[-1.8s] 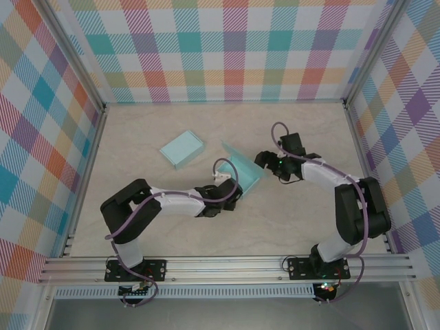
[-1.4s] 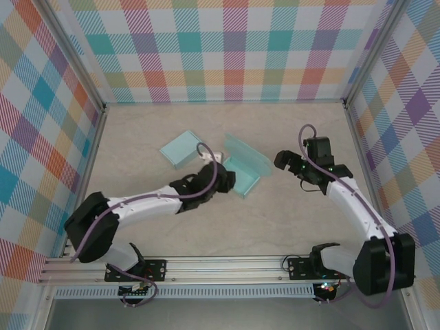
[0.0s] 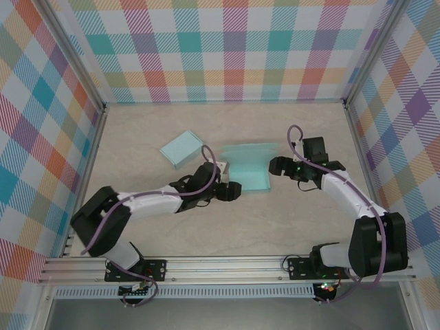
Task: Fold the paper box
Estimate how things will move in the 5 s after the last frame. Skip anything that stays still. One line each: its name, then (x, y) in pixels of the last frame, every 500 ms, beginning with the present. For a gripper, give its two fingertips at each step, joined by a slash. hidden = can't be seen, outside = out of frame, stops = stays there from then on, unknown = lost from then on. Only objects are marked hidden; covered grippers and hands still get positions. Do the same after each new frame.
light teal paper box: (249, 169) (249, 169) (249, 169) (248, 166) (247, 164) (244, 164) (243, 155) (240, 156) (236, 163) (231, 171) (231, 173)
robot's left gripper: (223, 184)/(238, 187) (205, 157)/(221, 163) (214, 151)/(228, 159) (221, 151)/(226, 154) (224, 153)/(225, 153) (225, 152)/(226, 152) (224, 146)/(224, 146) (220, 149)/(220, 149) (218, 158)/(219, 158) (211, 170)/(218, 169) (190, 177)/(207, 171)
robot's right gripper: (272, 167)/(289, 171) (271, 160)/(288, 158) (268, 160)/(283, 156) (267, 153)/(275, 150) (270, 154)/(273, 154) (265, 155)/(265, 155) (261, 142)/(261, 142) (254, 144)/(255, 144) (253, 154)/(253, 154) (251, 162)/(252, 162) (251, 165)/(251, 165)

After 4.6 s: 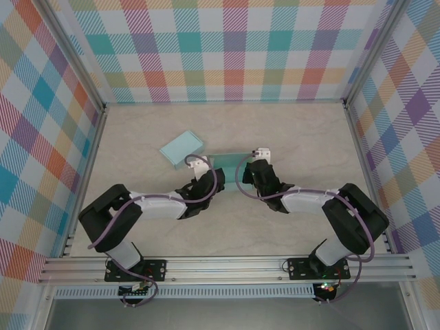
light teal paper box: (230, 173) (231, 173) (232, 184) (233, 184) stops
robot's left gripper: (208, 172)/(218, 170) (185, 177)/(203, 171) (170, 170)/(189, 163) (181, 164)/(206, 159) (189, 170)/(215, 167) (191, 180)/(215, 177) (188, 192)/(212, 189) (190, 191)/(212, 188) (195, 180)/(215, 177) (218, 179)/(235, 191) (238, 187)/(247, 204)
robot's right gripper: (251, 164)/(251, 164) (250, 166)/(251, 166) (250, 183)/(256, 181) (253, 182)/(274, 178) (247, 158)/(274, 154) (245, 168)/(266, 166) (249, 184)/(267, 184) (249, 183)/(267, 183) (252, 178)/(273, 181) (266, 173)/(288, 180) (282, 171)/(305, 181)

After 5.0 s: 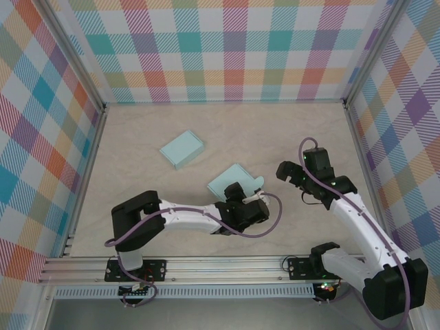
light teal paper box: (234, 187) (230, 183) (229, 182) (228, 180) (225, 176) (223, 172) (222, 170) hidden hidden hidden (239, 188)
robot's left gripper: (238, 187)/(247, 203) (238, 188)/(241, 195) (237, 184)/(240, 190) (229, 183)/(236, 197) (226, 183)/(229, 190) (227, 181)/(227, 182) (226, 181)/(226, 181) (231, 174)/(231, 175) (229, 182)/(229, 183) (233, 177)/(234, 178) (231, 171)/(234, 182)
robot's right gripper: (283, 171)/(305, 181) (283, 170)/(306, 180) (283, 170)/(305, 180) (283, 170)/(306, 180) (283, 170)/(305, 180) (283, 170)/(305, 180) (285, 169)/(307, 179) (284, 170)/(308, 179) (276, 166)/(295, 171) (265, 169)/(279, 170) (261, 172)/(275, 171)

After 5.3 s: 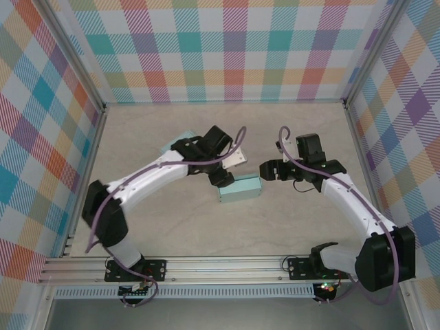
robot's left gripper: (223, 164)/(229, 178) (194, 175)/(206, 185) (206, 170)/(217, 179) (208, 167)/(219, 176) (210, 170)/(220, 181) (210, 173)/(217, 182) (215, 172)/(217, 175) (219, 172)/(219, 172) (217, 173)/(217, 173) stops
robot's right gripper: (260, 170)/(273, 169) (255, 179)/(274, 170) (251, 183)/(268, 168) (250, 180)/(265, 165) (250, 180)/(265, 166) (253, 182)/(265, 171) (258, 179)/(265, 174) (259, 179)/(265, 175) (261, 178)/(267, 175) (264, 179)/(266, 178) (261, 176)/(263, 175)

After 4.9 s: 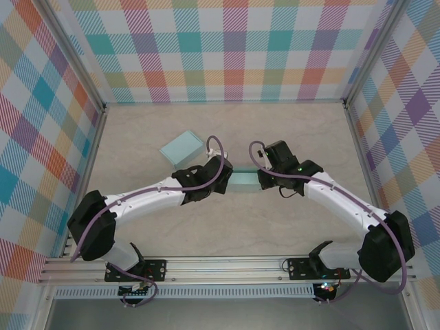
robot's left gripper: (218, 175)/(218, 175) (219, 175)/(219, 175) (219, 175)/(219, 175) (219, 174)/(219, 174) (218, 176)/(218, 176) (213, 178)/(223, 180) (207, 174)/(232, 177) (201, 167)/(224, 162) (204, 175)/(221, 170) (209, 176)/(221, 171) (210, 177)/(221, 172)
robot's right gripper: (261, 176)/(264, 176) (261, 177)/(262, 177) (260, 177)/(261, 177) (259, 177)/(259, 177) (259, 178)/(259, 178) (258, 177)/(258, 177) (257, 178)/(258, 178) (257, 178)/(257, 178) (256, 179)/(257, 179) (251, 181)/(263, 180) (252, 171)/(268, 172)

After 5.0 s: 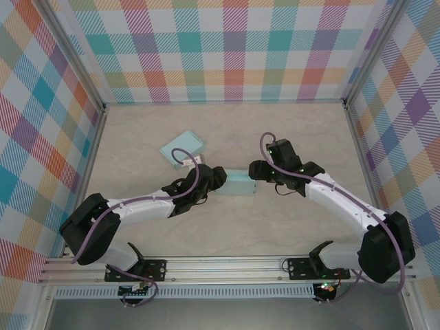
light teal paper box: (235, 183) (235, 183) (235, 181) (235, 178) (236, 176) (235, 174) (235, 173) (235, 173) hidden (246, 154) (246, 154)
robot's left gripper: (210, 177)/(221, 172) (209, 179)/(220, 174) (212, 179)/(216, 177) (209, 178)/(212, 176) (193, 173)/(209, 171) (210, 164)/(223, 174) (203, 146)/(218, 160) (153, 142)/(179, 146) (133, 149)/(162, 147) (126, 155)/(154, 150) (125, 157)/(153, 151)
robot's right gripper: (252, 170)/(268, 171) (251, 174)/(263, 176) (251, 174)/(257, 175) (255, 171)/(255, 172) (255, 173)/(260, 174) (253, 170)/(261, 171) (235, 171)/(253, 162) (230, 177)/(242, 164) (240, 164)/(245, 157) (236, 166)/(245, 152) (242, 174)/(256, 156)

